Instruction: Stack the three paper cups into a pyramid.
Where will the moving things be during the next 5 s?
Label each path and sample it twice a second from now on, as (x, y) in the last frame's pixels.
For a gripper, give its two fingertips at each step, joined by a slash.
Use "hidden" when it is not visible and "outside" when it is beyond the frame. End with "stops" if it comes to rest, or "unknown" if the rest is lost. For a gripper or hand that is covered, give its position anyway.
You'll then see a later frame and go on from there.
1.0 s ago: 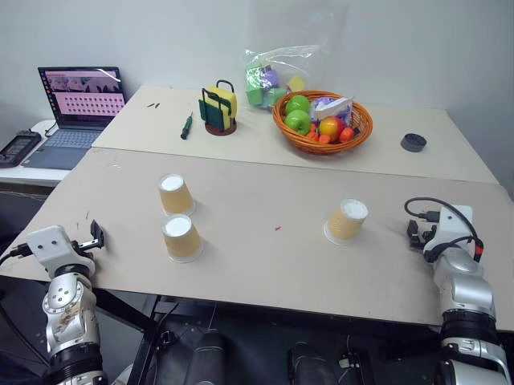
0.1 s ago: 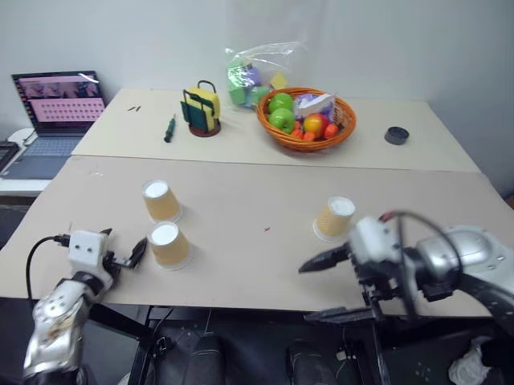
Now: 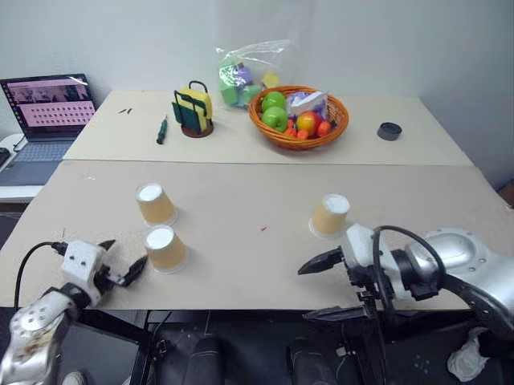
tan paper cup: (165, 249) (177, 248) (185, 250) (191, 248) (263, 223) (287, 218) (281, 218) (286, 218) stops
tan paper cup: (156, 205) (159, 201) (160, 198) (163, 197) (167, 196) (168, 196) hidden (169, 195) (168, 192) (168, 191) (196, 196)
tan paper cup: (329, 217) (335, 217) (337, 217) (339, 218) (343, 220) (343, 220) (337, 217) (343, 219) stops
left gripper: (116, 240)/(148, 255) (162, 235)/(187, 264) (186, 225)/(206, 257) (197, 221)/(211, 246) (269, 198)/(282, 221) (288, 191)/(306, 221) (209, 174)/(236, 200) (156, 191)/(193, 200) (141, 171)/(179, 174) (147, 168)/(177, 169) (187, 173)/(210, 181)
right gripper: (297, 273)/(302, 316) (292, 259)/(293, 299) (293, 252)/(292, 290) (294, 249)/(292, 285) (296, 236)/(290, 269) (296, 234)/(288, 267) (295, 233)/(288, 265) (297, 233)/(290, 265) (302, 235)/(294, 267) (303, 234)/(295, 265) (306, 231)/(297, 261)

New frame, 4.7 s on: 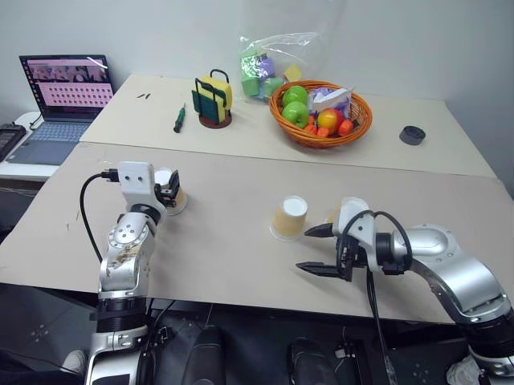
tan paper cup: (168, 191) (215, 200) (252, 213) (258, 220) (254, 221) stops
tan paper cup: (344, 220) (343, 219) (341, 219) (338, 217) (336, 216) (334, 215) (334, 214) (327, 208) (306, 197) (286, 186) (278, 186)
left gripper: (149, 168)/(177, 169) (213, 175)/(231, 188) (261, 187)/(273, 208) (258, 186)/(269, 211) (237, 171)/(250, 203) (229, 179)/(242, 214) (227, 190)/(240, 225) (228, 191)/(241, 227) (230, 195)/(244, 231) (233, 198)/(246, 234) (232, 198)/(247, 234)
right gripper: (304, 233)/(295, 265) (308, 229)/(298, 259) (314, 225)/(302, 255) (339, 222)/(325, 250) (374, 219)/(358, 244) (364, 205)/(347, 229) (347, 194)/(332, 216) (334, 186)/(323, 207) (311, 170)/(305, 199) (289, 155)/(287, 190) (278, 152)/(280, 188)

